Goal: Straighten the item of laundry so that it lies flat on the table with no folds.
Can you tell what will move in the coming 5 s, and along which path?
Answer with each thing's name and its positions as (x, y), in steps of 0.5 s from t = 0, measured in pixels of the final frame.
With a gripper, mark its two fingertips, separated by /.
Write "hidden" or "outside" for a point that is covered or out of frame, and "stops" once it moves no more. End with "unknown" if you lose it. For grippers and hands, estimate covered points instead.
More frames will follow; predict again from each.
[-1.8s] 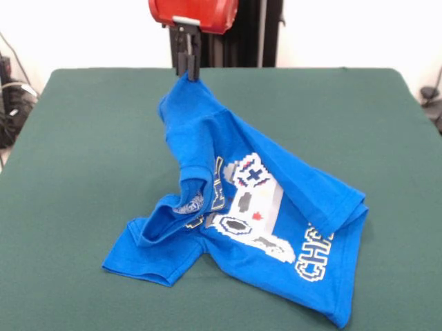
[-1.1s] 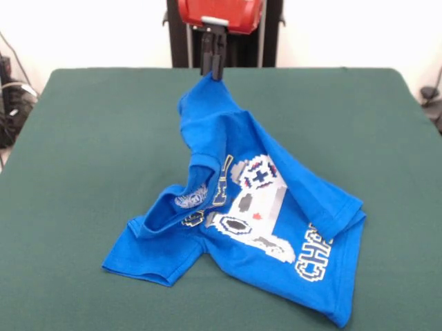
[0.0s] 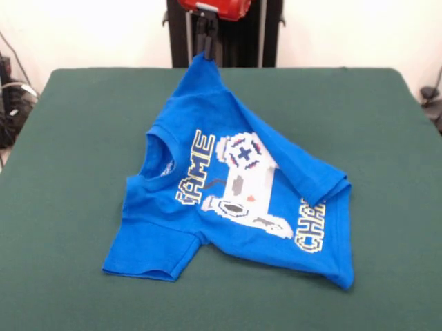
gripper: (208, 55)/(208, 55) (212, 44)/(212, 44) (248, 38)/(248, 38) (255, 47)/(254, 47) (244, 54)/(223, 47) (235, 50)/(214, 43) (260, 48)/(237, 40) (273, 64)/(247, 56) (283, 95)/(256, 86) (297, 112)/(269, 103) (315, 124)/(286, 115)

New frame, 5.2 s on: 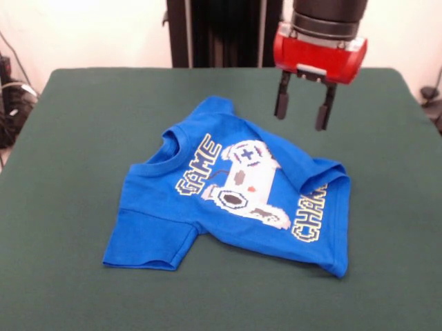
gripper: (316, 127)/(286, 119) (310, 147)/(281, 137) (288, 167)/(261, 157) (285, 180)/(258, 170) (301, 183)/(274, 174) (313, 183)/(286, 174) (312, 186)/(286, 177) (306, 193)/(281, 184) (306, 199)/(282, 190) (318, 196)/(293, 187) (336, 182)/(311, 174)

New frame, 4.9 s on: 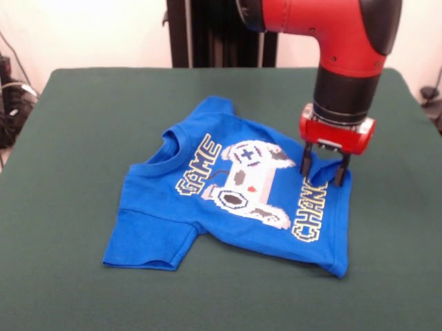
gripper: (336, 183)/(311, 174) (322, 176)/(320, 176) (322, 175)/(322, 175) (323, 174)/(323, 174) (348, 172)/(323, 163) (339, 170)/(316, 160) (321, 164)/(300, 153) (345, 150)/(323, 140) (390, 133)/(369, 122) (380, 136)/(360, 124) (357, 139)/(338, 126)

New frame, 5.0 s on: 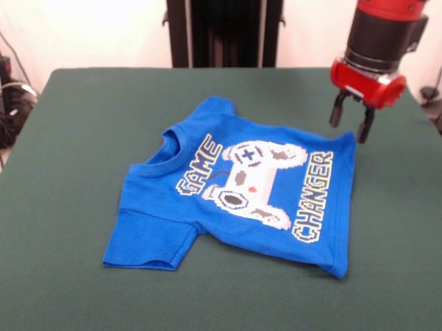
gripper: (358, 139)/(339, 126) (368, 138)/(347, 126) (377, 134)/(353, 122) (361, 128)/(336, 116) (297, 137)/(274, 124) (279, 144)/(255, 130) (295, 152)/(269, 138) (298, 155)/(271, 142) (296, 164)/(269, 151) (296, 203)/(270, 189) (307, 222)/(281, 208)

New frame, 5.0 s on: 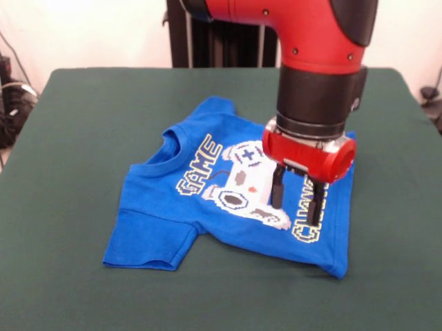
blue printed T-shirt: (230, 188) (230, 188) (230, 189) (230, 190) (231, 192) (232, 195) (233, 198) (234, 200) (235, 205) stops
gripper: (307, 222)/(281, 208) (307, 232)/(282, 218) (300, 243)/(276, 229) (300, 249)/(275, 236) (300, 252)/(275, 240) (301, 255)/(275, 243) (304, 258)/(277, 247) (305, 261)/(278, 250) (306, 270)/(278, 259) stops

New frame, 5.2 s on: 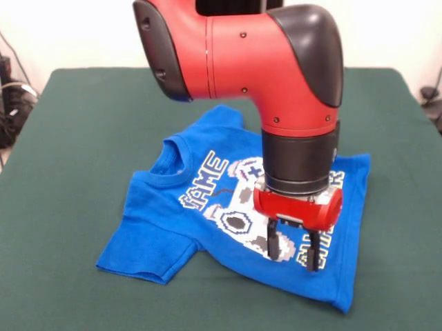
blue printed T-shirt: (235, 207) (235, 207) (235, 207) (235, 207) (235, 207) (236, 207) (237, 208) (242, 210) (261, 213) (282, 215) (289, 216)
gripper: (309, 269)/(280, 259) (320, 266)/(290, 256) (366, 258)/(335, 249) (379, 256)/(347, 248) (376, 258)/(345, 249) (378, 261)/(346, 252) (378, 264)/(347, 253) (385, 267)/(354, 255) (410, 267)/(379, 255) (440, 261)/(408, 248) (440, 250)/(408, 237)

